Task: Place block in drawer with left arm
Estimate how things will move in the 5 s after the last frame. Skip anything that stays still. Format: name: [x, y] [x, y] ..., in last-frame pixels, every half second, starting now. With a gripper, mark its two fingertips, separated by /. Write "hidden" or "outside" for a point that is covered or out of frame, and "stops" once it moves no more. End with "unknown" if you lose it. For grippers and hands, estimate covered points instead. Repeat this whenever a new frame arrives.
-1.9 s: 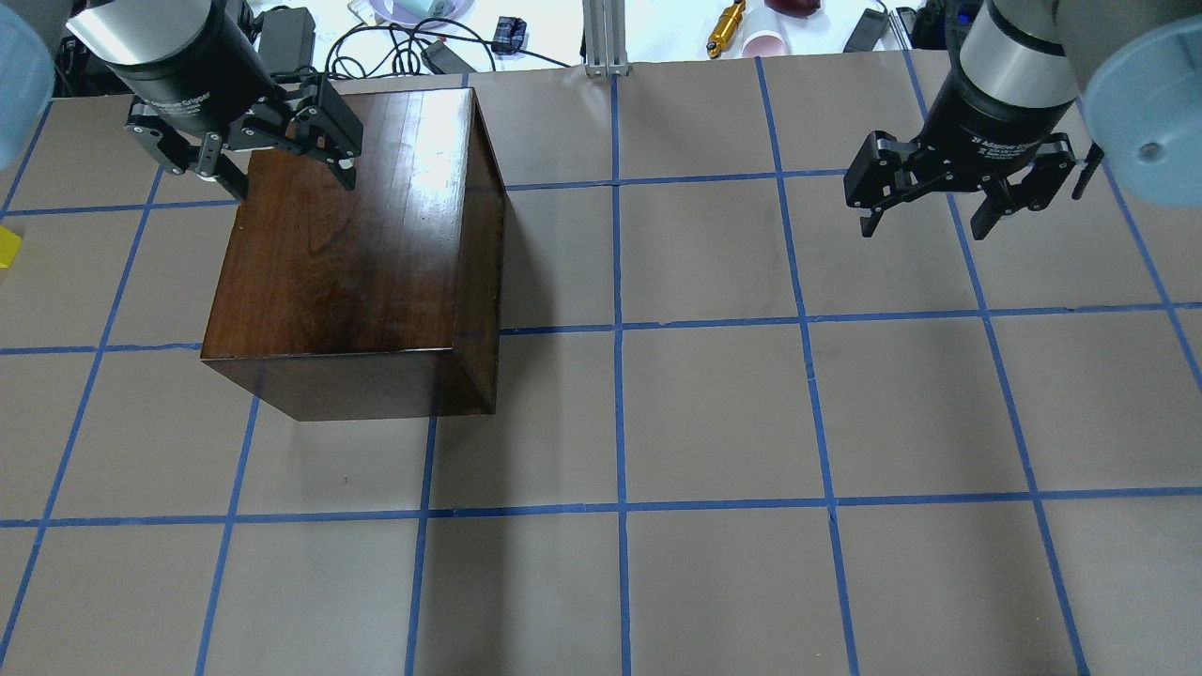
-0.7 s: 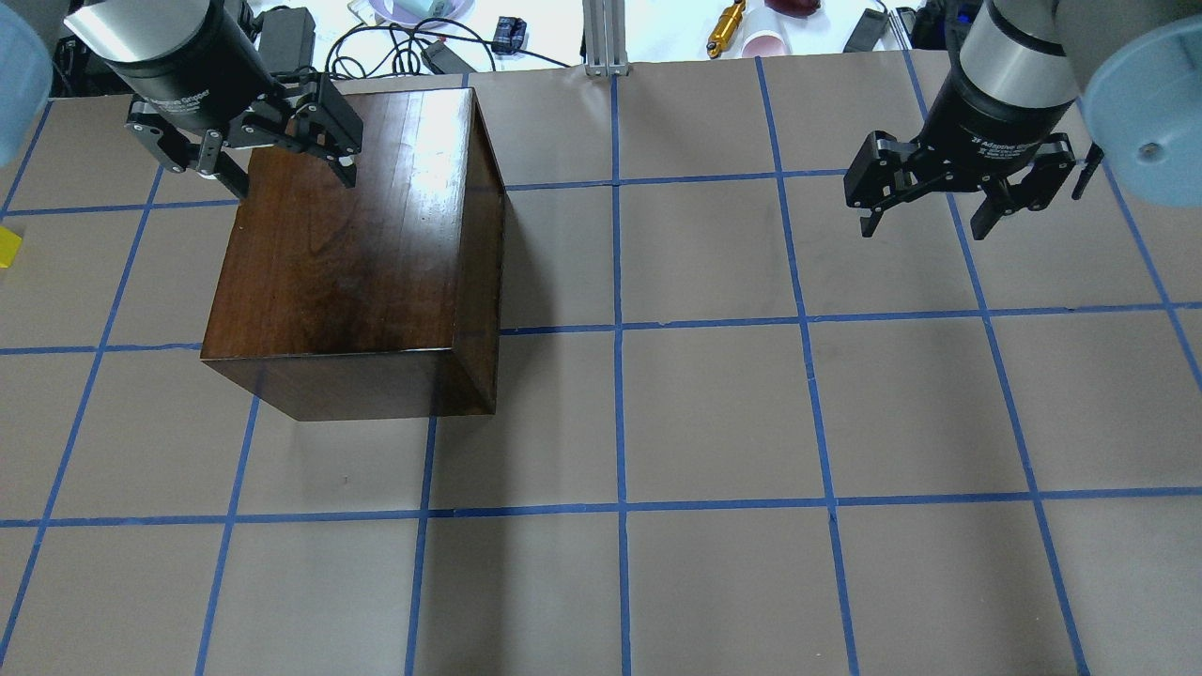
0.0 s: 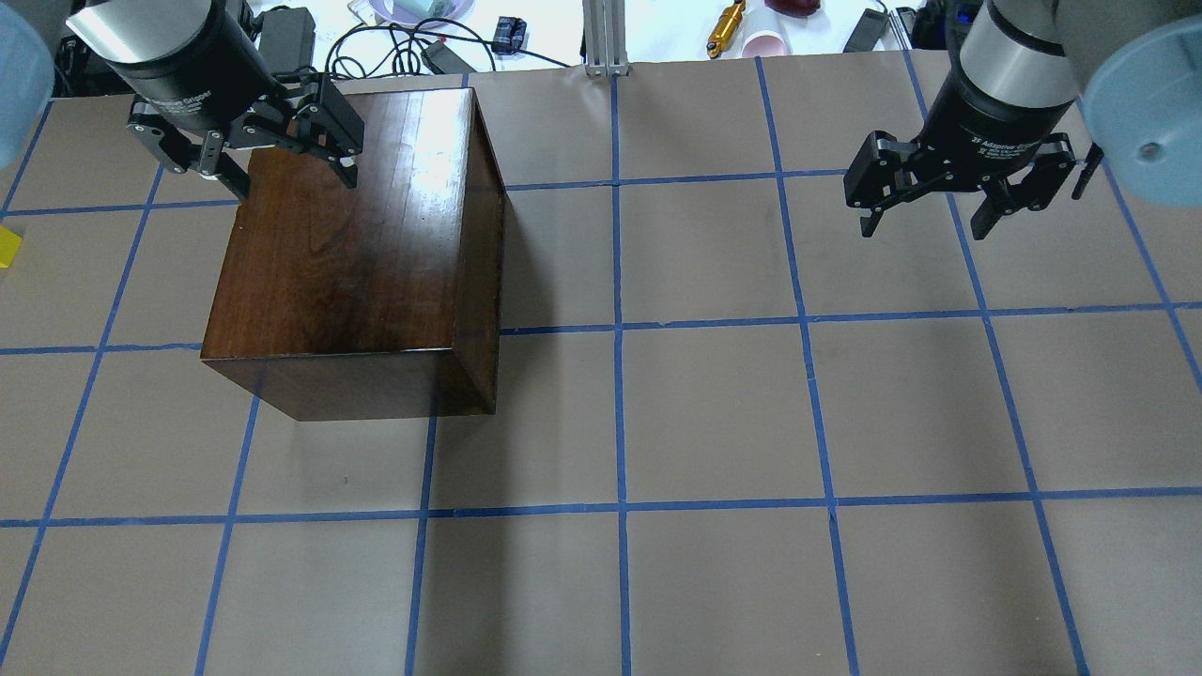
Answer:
robot's left gripper: [250, 189]/[350, 179] [223, 182]/[323, 170] [159, 183]/[250, 175] [113, 203]/[194, 198] [109, 228]/[179, 219] [133, 238]/[189, 223] [172, 249]/[218, 229] [195, 265]/[237, 247] [202, 265]/[243, 249] [208, 264]/[248, 247] [215, 269]/[252, 253]

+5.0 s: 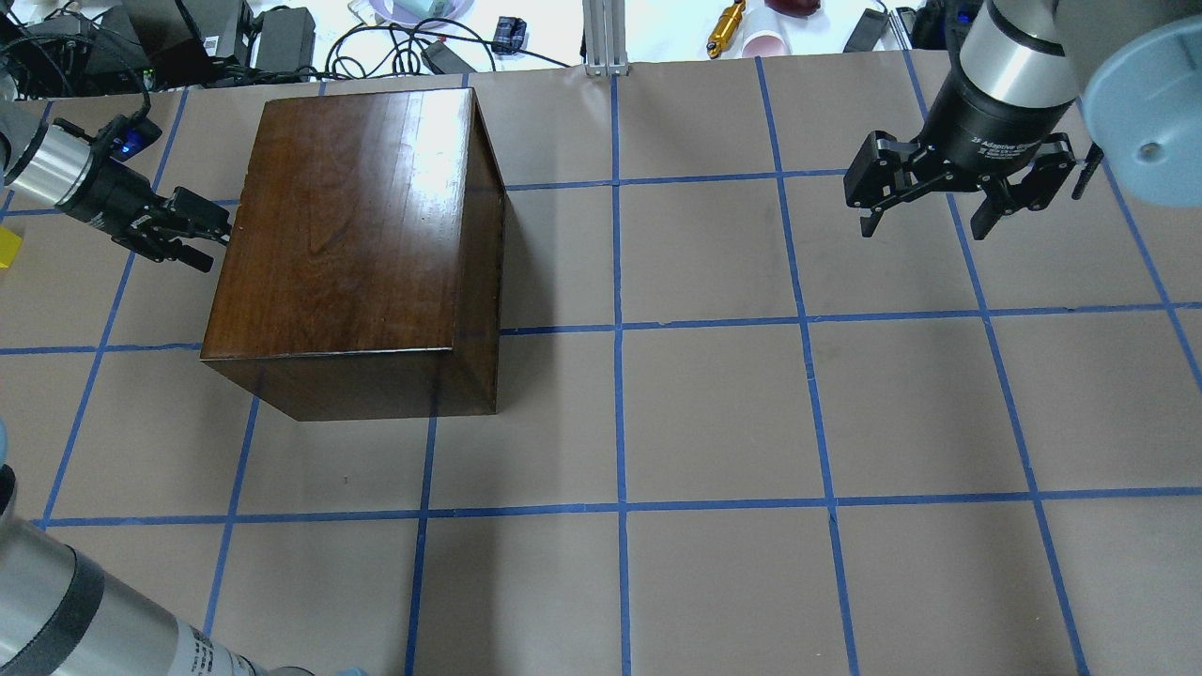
wooden drawer: hidden [327, 250] [315, 251] [303, 252] [293, 253] [283, 253] [277, 253] [268, 253] [257, 254] [246, 255] [241, 255]
robot's left gripper: [215, 269]/[252, 252] [215, 270]/[247, 257] [195, 276]/[229, 266] [182, 280]/[218, 271] [167, 284]/[205, 277] [151, 287]/[192, 282] [142, 286]/[184, 281] [124, 289]/[167, 284] [117, 291]/[160, 286] [91, 295]/[137, 291] [85, 295]/[132, 291]

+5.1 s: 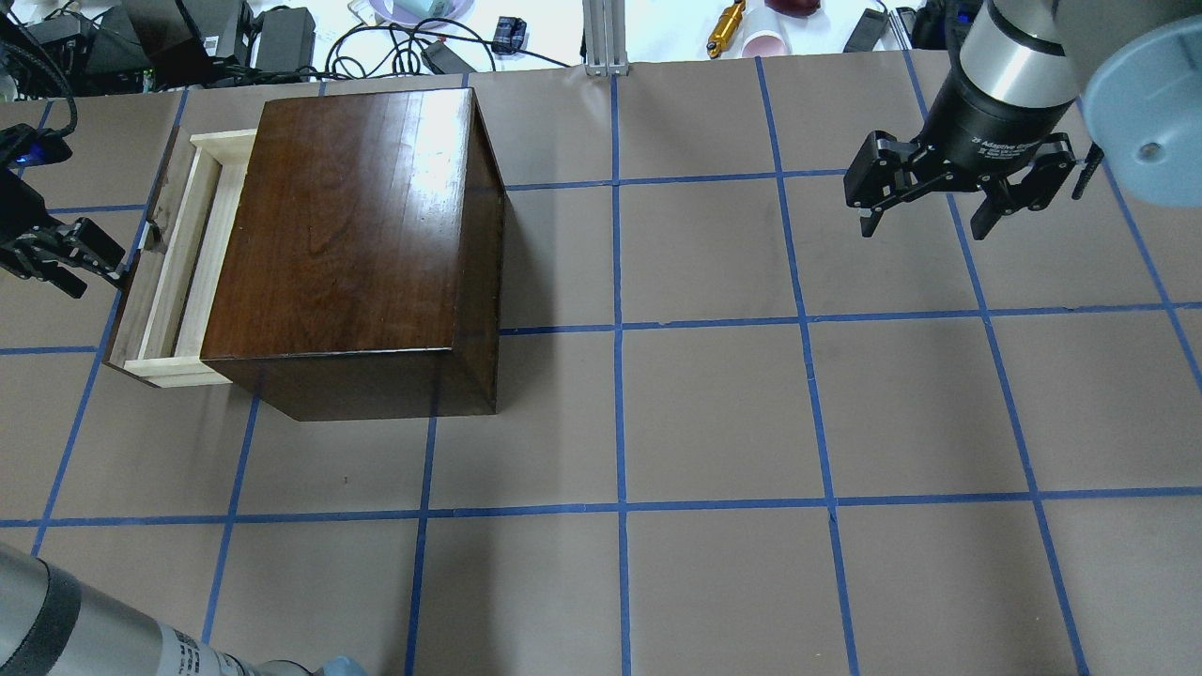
robot's left gripper: [85, 295]/[131, 291] [76, 298]/[122, 294] [63, 297]/[111, 292] [21, 255]/[73, 251] outside/[54, 206] outside/[35, 200] outside/[28, 208] outside/[8, 228] outside outside/[8, 242] outside/[10, 245]

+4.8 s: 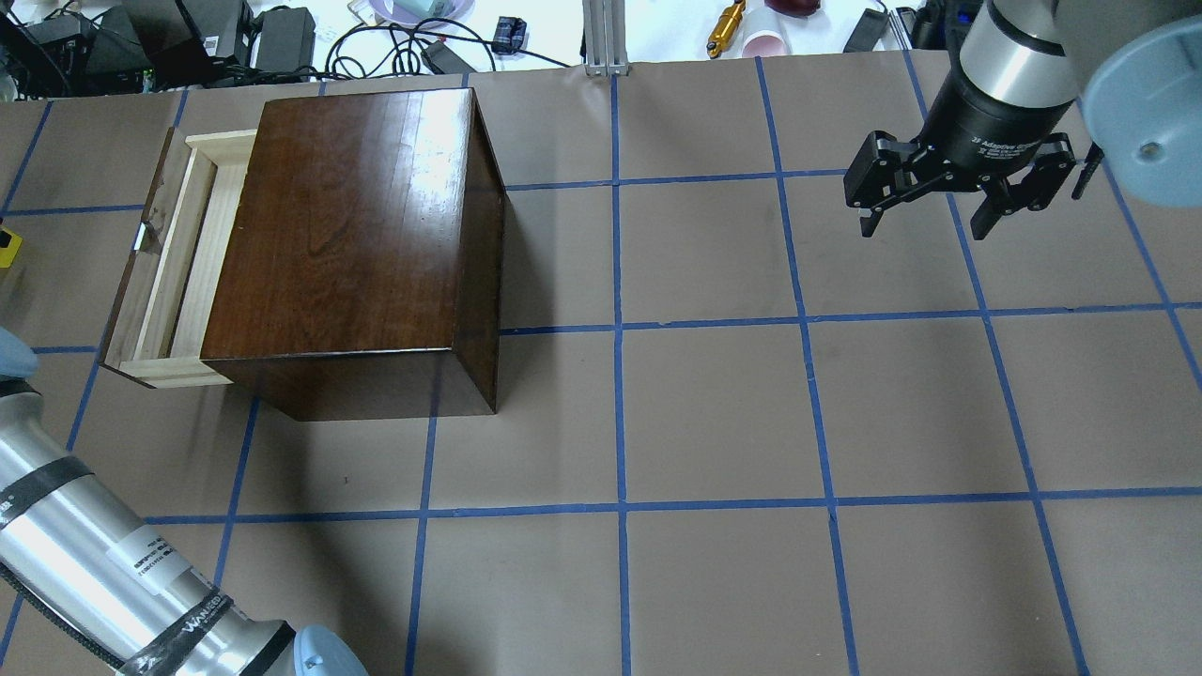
yellow block: [0, 246] [3, 246] [1, 236] hidden hidden hidden [0, 203] [51, 194] [121, 197] [165, 216] [188, 239]
robot's left gripper: outside/[10, 244] outside/[6, 246] outside outside outside outside outside [14, 188]/[61, 186] [109, 193]/[154, 188] [151, 222]/[192, 218] [176, 243]/[216, 238]

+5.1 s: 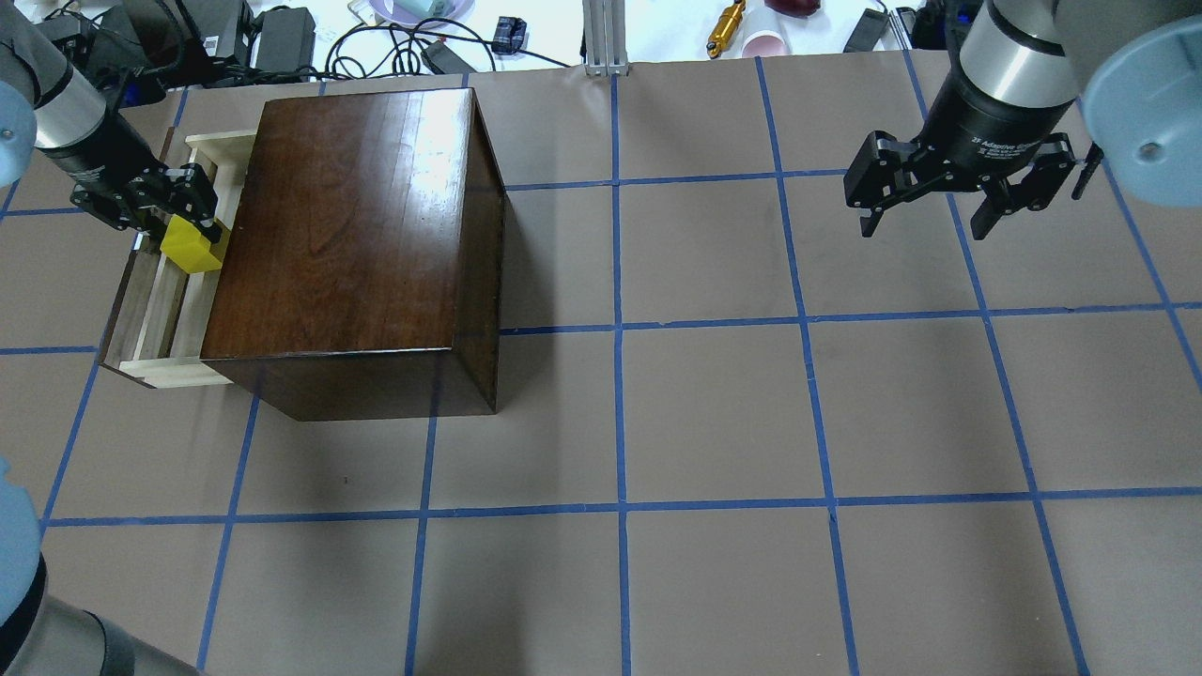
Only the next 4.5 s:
robot's left gripper: [179, 246]/[219, 240] [169, 245]/[227, 238] [141, 228]/[213, 219] [105, 218]/[187, 208] [136, 207]/[229, 193] [200, 200]/[297, 191] [257, 203]/[354, 199] stops

